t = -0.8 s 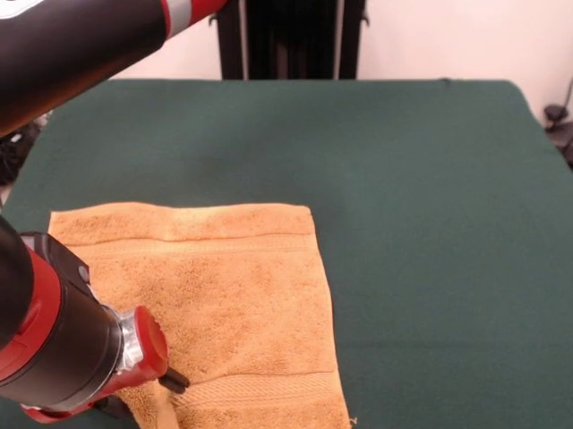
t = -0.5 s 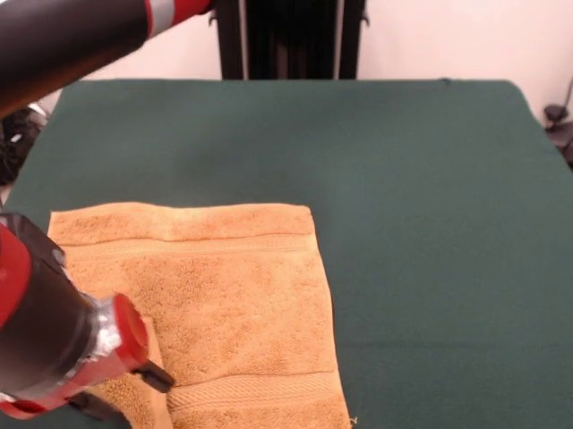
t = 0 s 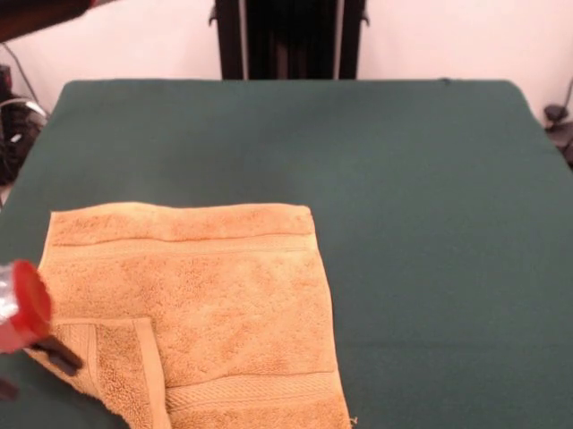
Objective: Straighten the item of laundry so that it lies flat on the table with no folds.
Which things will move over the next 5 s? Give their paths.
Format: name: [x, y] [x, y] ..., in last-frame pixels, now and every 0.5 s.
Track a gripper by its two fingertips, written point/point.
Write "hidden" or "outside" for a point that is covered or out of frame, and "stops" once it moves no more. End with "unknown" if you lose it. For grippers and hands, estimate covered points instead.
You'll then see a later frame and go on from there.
gripper: [68, 371]/[18, 390] outside [57, 323]/[10, 342] [161, 237]/[120, 266] [162, 56]/[126, 99] [154, 124]/[108, 154] [211, 207]/[159, 231] [318, 241]/[273, 265] [318, 302]/[273, 320] [296, 309]/[247, 326] [254, 317]/[204, 331]

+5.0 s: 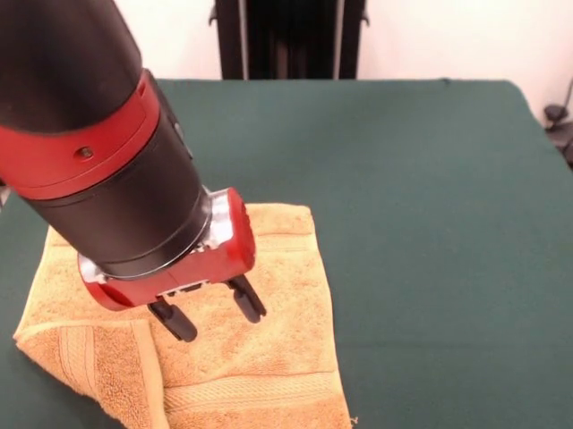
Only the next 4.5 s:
orange towel: [184, 313] [184, 313] [184, 313] [184, 313] [184, 313] [182, 315] [177, 321] [171, 329] [156, 351] [152, 356]
gripper: [259, 315]/[209, 330] [236, 315]/[189, 328] [204, 297]/[162, 308] [178, 300]/[139, 308] [187, 303]/[148, 311] [206, 330]/[168, 337] [199, 340]/[160, 349] [194, 338]/[156, 352] [177, 362]/[137, 381] [170, 361]/[133, 386]

